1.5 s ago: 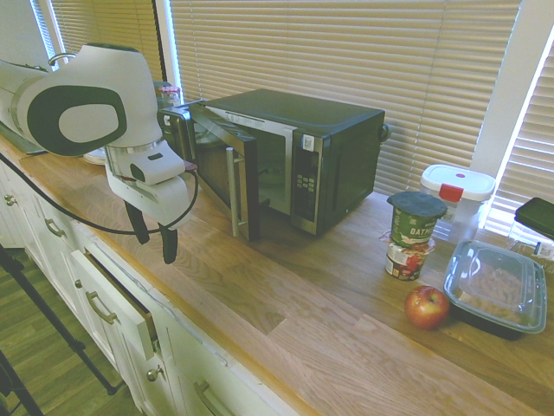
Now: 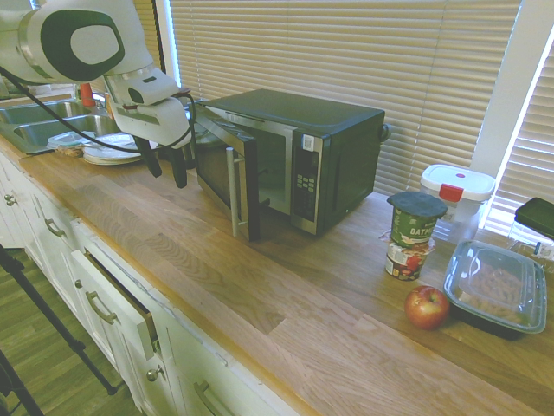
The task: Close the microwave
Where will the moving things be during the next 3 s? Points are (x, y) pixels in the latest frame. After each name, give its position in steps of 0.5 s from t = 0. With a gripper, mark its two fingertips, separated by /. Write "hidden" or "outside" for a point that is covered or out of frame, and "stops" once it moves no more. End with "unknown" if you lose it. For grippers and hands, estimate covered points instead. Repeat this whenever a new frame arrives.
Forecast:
black microwave door: (223, 170) (224, 170) (233, 167) (239, 163) (245, 159) stops
robot gripper: (158, 176)/(182, 187) (194, 163)/(221, 173) (227, 156)/(248, 168) (227, 154)/(250, 166) (228, 153)/(251, 163) (205, 180)/(229, 193) (176, 224)/(197, 244)

